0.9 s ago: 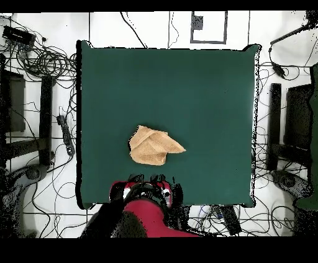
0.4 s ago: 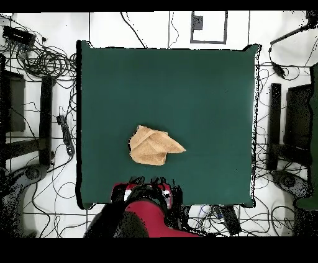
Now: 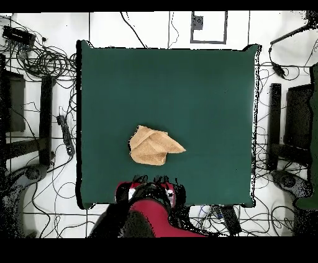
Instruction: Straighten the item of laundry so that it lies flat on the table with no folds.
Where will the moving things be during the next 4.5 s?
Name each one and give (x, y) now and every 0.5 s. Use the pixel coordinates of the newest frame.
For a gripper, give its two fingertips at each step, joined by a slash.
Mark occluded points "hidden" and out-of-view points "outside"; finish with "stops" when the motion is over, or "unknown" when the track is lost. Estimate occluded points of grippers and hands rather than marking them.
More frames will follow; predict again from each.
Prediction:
gripper: (147, 176)/(162, 176) (147, 172)/(162, 173) (147, 172)/(161, 172) (147, 172)/(161, 172) (148, 169)/(162, 170) (152, 169)/(164, 170) (156, 167)/(168, 168) (155, 163)/(167, 164) stops

